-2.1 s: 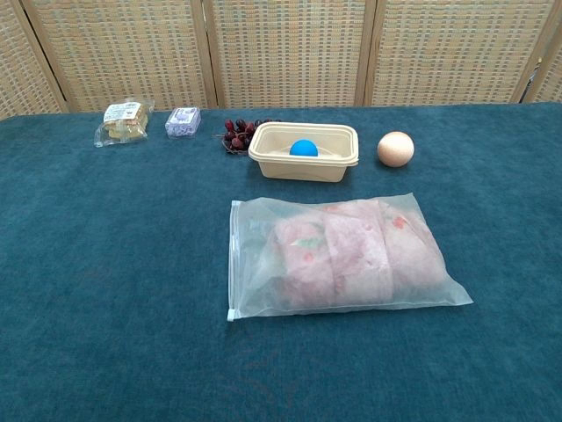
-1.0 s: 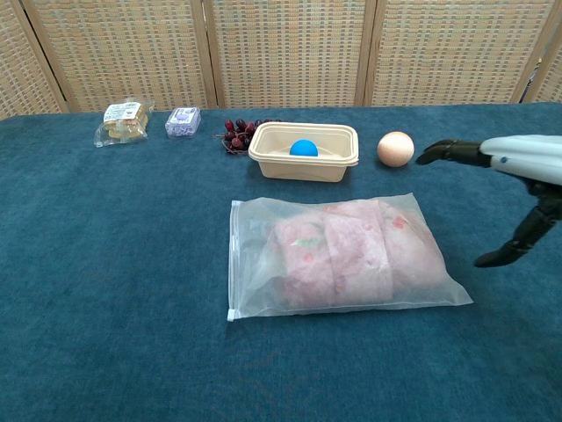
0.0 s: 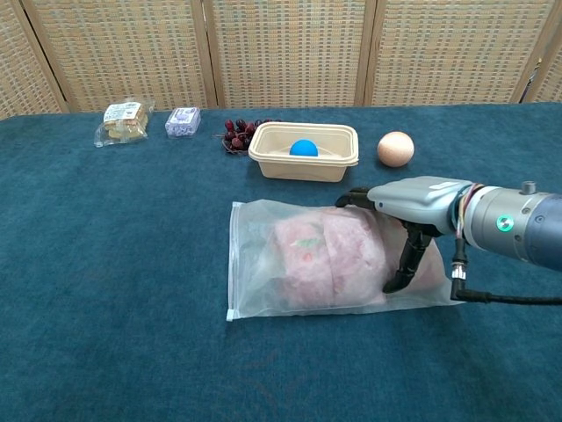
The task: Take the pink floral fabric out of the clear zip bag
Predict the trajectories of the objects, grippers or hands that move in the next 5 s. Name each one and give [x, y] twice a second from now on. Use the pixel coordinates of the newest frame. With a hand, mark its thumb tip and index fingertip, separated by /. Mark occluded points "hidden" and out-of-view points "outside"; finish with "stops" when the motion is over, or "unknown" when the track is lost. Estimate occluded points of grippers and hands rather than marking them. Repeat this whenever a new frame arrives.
clear zip bag: [336, 258] [328, 245] [298, 213] [253, 184] [243, 183] [238, 180] [239, 174] [243, 171] [248, 170] [249, 172] [256, 179]
pink floral fabric: [353, 256] [345, 248] [312, 217] [270, 191] [262, 190] [258, 187] [259, 181] [264, 177] [267, 177] [268, 179] [276, 184]
left robot hand: outside outside outside [75, 167]/[109, 110] [152, 177]/[182, 136] [169, 187]/[204, 149] [177, 185]/[214, 152] [187, 181]/[219, 152] [188, 180]/[214, 152] [189, 181]/[211, 157] [195, 182]/[213, 163]
right robot hand: [384, 290]/[336, 205] [360, 274]/[324, 200] [322, 239]/[297, 178] [287, 213]/[256, 156] [277, 213]/[245, 157] [273, 210]/[241, 155] [271, 201]/[242, 146] [275, 195]/[247, 140] [279, 196]/[252, 141] [280, 198]/[253, 142] [293, 202]/[261, 146]

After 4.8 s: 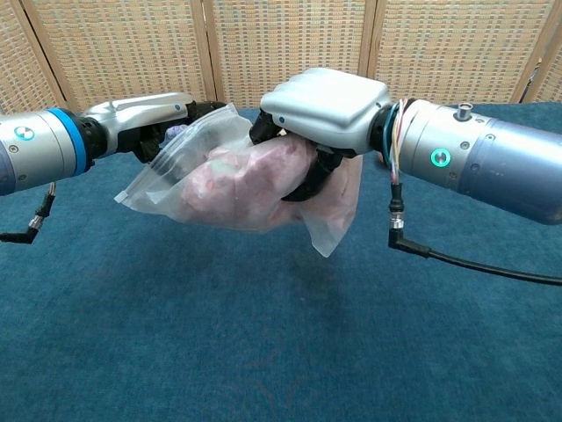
clear zip bag: [250, 173] [265, 187] [259, 214] [244, 201] [245, 200] [245, 199] [243, 197] [238, 195] [231, 193] [226, 193] [226, 194]
pink floral fabric: [270, 180] [286, 189] [276, 218] [261, 207] [262, 206] [260, 204] [256, 202] [250, 199] [243, 197] stops
left robot hand: [191, 180]/[211, 159] [199, 186]/[216, 170] [197, 180]/[212, 164] [186, 164]/[200, 147] [194, 160]/[207, 144] [197, 160]/[210, 145] [199, 161]/[212, 146] [197, 161]/[210, 146] [192, 163]/[205, 147] [188, 165]/[202, 149] [186, 166]/[200, 150]
right robot hand: [282, 199]/[255, 143] [311, 207]/[270, 149] [400, 212]/[319, 121] [448, 271]/[348, 219] [381, 302]/[287, 288] [352, 289]/[264, 275] [329, 282]/[243, 266] [310, 281]/[225, 263] [292, 280]/[225, 263] [283, 278]/[236, 264] [281, 275]/[247, 263]

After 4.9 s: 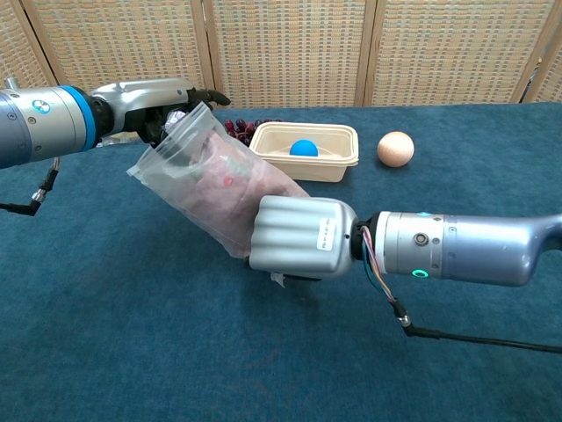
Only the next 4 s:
clear zip bag: [226, 193] [226, 195] [228, 185] [292, 158] [382, 189] [400, 190] [427, 182] [441, 171] [467, 215]
pink floral fabric: [241, 196] [240, 197] [240, 188] [209, 142] [132, 199] [138, 198] [124, 193] [126, 207] [133, 212]
left robot hand: [186, 165]/[200, 149] [185, 167]/[199, 152] [177, 152]/[192, 136] [85, 84]/[89, 68] outside outside outside outside outside
right robot hand: [281, 275]/[247, 263] [279, 276]/[246, 264] [293, 263]/[260, 251] [388, 201]/[351, 190] [479, 187]/[441, 178] [499, 192]/[462, 182] [526, 184]/[489, 174] [555, 164]/[488, 148] outside

